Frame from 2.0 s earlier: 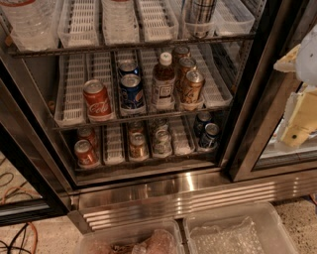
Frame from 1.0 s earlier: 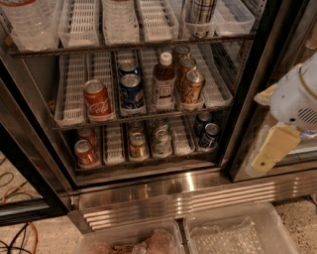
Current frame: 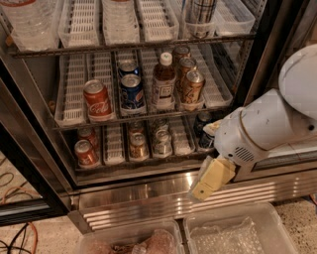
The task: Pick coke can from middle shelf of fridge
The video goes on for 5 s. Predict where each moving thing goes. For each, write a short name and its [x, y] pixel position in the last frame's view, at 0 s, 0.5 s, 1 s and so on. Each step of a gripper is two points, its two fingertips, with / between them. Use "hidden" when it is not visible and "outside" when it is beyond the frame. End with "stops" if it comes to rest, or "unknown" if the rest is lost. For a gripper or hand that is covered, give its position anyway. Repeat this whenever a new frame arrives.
robot gripper: [204, 128]/[191, 197] [196, 130]/[179, 199] [172, 140]/[148, 208] [150, 143]/[120, 213] [144, 138]/[111, 212] [143, 136]/[101, 202] [133, 130]/[82, 190] [124, 127]/[69, 187] [114, 125]/[56, 184] [109, 123]/[50, 177] [98, 125]/[39, 175]

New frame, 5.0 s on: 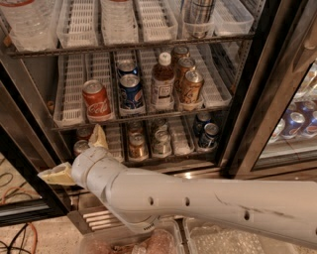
robot gripper: [98, 125]/[39, 175] [105, 122]/[45, 167] [105, 122]/[43, 165] [104, 124]/[36, 162] [113, 115]/[43, 147] [125, 112]/[56, 140] [130, 113]/[62, 140] [123, 109]/[65, 132] [115, 105]/[67, 125] [112, 102]/[70, 119] [117, 101]/[74, 118]

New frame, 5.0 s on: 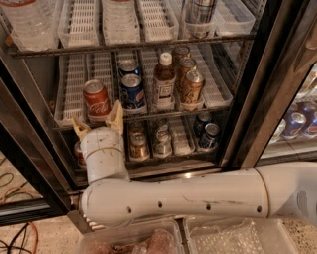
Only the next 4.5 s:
red coke can: [98, 100] [98, 100] [98, 100] [97, 99] [95, 99] [95, 99] [97, 100] [94, 99] [91, 102] [88, 105]
robot gripper: [117, 101]/[74, 118] [115, 99]/[72, 117] [112, 96]/[69, 113] [111, 94]/[70, 108] [109, 93]/[80, 103] [110, 93]/[80, 103] [111, 94]/[81, 104] [110, 92]/[79, 104] [107, 94]/[75, 110] [104, 95]/[72, 115]

